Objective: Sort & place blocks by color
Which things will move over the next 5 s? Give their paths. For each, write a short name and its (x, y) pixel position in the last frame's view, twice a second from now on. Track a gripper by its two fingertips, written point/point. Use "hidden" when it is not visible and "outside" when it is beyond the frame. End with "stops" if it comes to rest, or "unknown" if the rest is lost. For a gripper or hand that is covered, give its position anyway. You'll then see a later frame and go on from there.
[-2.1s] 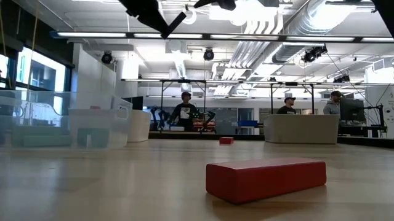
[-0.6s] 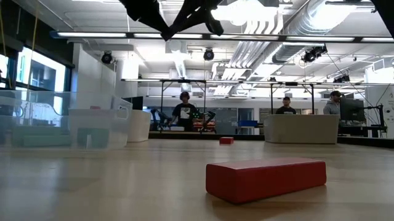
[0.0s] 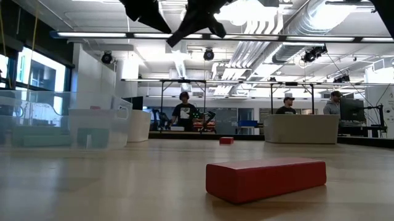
black block: (179, 35) (212, 61) (230, 64) (249, 67) (265, 71) (280, 108) hidden hidden hidden hidden hidden
robot's left gripper: (170, 32)/(170, 33) (168, 36)/(170, 36) (166, 40)/(168, 41) (161, 46)/(164, 47) (160, 45)/(162, 47) (159, 49)/(162, 50) (159, 50)/(161, 51) (159, 50)/(161, 51) (159, 50)/(161, 51) (161, 49)/(163, 51) (161, 53)/(163, 53)
robot's right gripper: (181, 32)/(182, 34) (212, 57)/(213, 58) (237, 67)/(239, 67) (259, 71)/(261, 70) (264, 72)/(266, 71) (278, 99)/(280, 98) (277, 116)/(279, 115) (275, 118)/(278, 118) (273, 119)/(280, 118) (272, 101)/(279, 101) (259, 87)/(265, 90)

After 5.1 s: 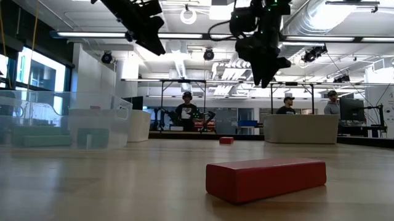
red block: (266, 180) (266, 180) (266, 180) (266, 180) (266, 180) (266, 180) (266, 180) (264, 180) (250, 157) (221, 98) (197, 57)
robot's left gripper: (161, 53)/(164, 54) (162, 51)/(165, 48) (159, 31)/(162, 24) (146, 9)/outside outside outside outside outside outside (138, 0)/outside (152, 18)/(158, 7)
robot's right gripper: (257, 86)/(263, 88) (251, 73)/(254, 79) (253, 51)/(248, 61) outside/(239, 18) outside (274, 17)/(241, 43) (303, 126)/(261, 129) (332, 195)/(280, 180) (313, 189)/(291, 183) (258, 107)/(248, 108) (213, 59)/(211, 60)

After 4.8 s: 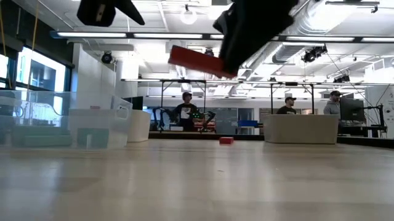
red block: (203, 62) (188, 49) (172, 35) (164, 26) (163, 23) (162, 23) (155, 33) (146, 46) (136, 64) (125, 86) hidden
robot's left gripper: (147, 11)/outside (157, 26)/(163, 16) (160, 32)/(166, 23) (163, 32)/(168, 22) (168, 28)/(173, 19) (169, 27)/(172, 22) (171, 26)/(171, 25) (157, 47)/(157, 46) (142, 70)/(142, 70) (130, 84)/(130, 84) (124, 110)/(124, 110)
robot's right gripper: (227, 73)/(222, 75) (204, 55)/(203, 55) (185, 48)/(186, 47) (174, 36)/(176, 37) (171, 33)/(173, 34) (171, 34)/(173, 34) (171, 34)/(174, 34) (177, 39)/(184, 37) (181, 49)/(188, 47) (186, 63)/(194, 63) (190, 66)/(198, 68)

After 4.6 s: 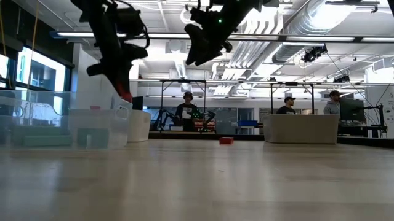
robot's left gripper: (127, 91)/(127, 91) (123, 114)/(123, 114) (121, 120)/(123, 120) (119, 113)/(122, 113) (131, 81)/(134, 79) (130, 73)/(133, 71) (128, 73)/(131, 72) stops
robot's right gripper: (187, 64)/(195, 65) (190, 67)/(199, 69) (191, 70)/(201, 73) (193, 71)/(202, 75) (203, 80)/(213, 87) (216, 91)/(228, 97) (217, 109)/(231, 113) (219, 123)/(234, 126) (221, 137)/(236, 139) (222, 143)/(235, 144) (221, 141)/(229, 142)

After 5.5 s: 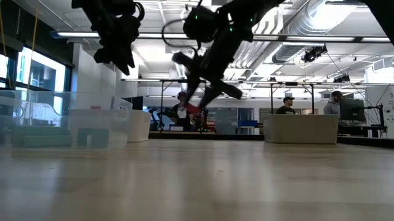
red block: (192, 109) (160, 60) (157, 54) (154, 47) (150, 42) (154, 43) (148, 33) (147, 33) (148, 35) (145, 50) hidden
robot's left gripper: (131, 71)/(133, 69) (133, 67)/(136, 64) (136, 53)/(139, 48) (133, 38)/(137, 32) (143, 26)/(147, 19) (144, 27)/(148, 21) (143, 30)/(147, 24) (145, 35)/(148, 31) (147, 34)/(147, 33) (147, 47)/(147, 47) (129, 77)/(129, 77)
robot's right gripper: (188, 109)/(195, 113) (158, 62)/(165, 68) (159, 54)/(164, 59) (159, 52)/(161, 55) (156, 48)/(158, 50) (160, 50)/(163, 52) (153, 39)/(156, 41) (151, 39)/(154, 40) (151, 39)/(155, 41) (153, 42)/(162, 45) (154, 42)/(165, 47)

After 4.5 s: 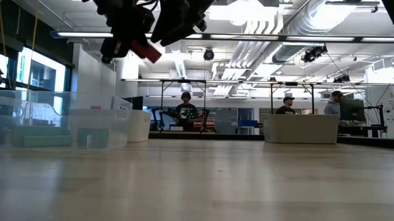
robot's left gripper: (147, 47)/(147, 47) (129, 77)/(129, 77) (118, 97)/(118, 97) (113, 112)/(113, 112) (111, 115)/(112, 115) (126, 93)/(128, 93) (142, 42)/(144, 39) (125, 12)/(124, 6) outside (93, 2)/outside (104, 32)/(103, 26)
robot's right gripper: (153, 42)/(162, 45) (154, 42)/(165, 47) (156, 44)/(169, 50) (158, 46)/(171, 52) (157, 45)/(171, 52) (159, 44)/(171, 50) (178, 41)/(187, 45) (215, 35)/(219, 38) (246, 34)/(250, 39) (269, 24)/(272, 33) (281, 28)/(284, 39)

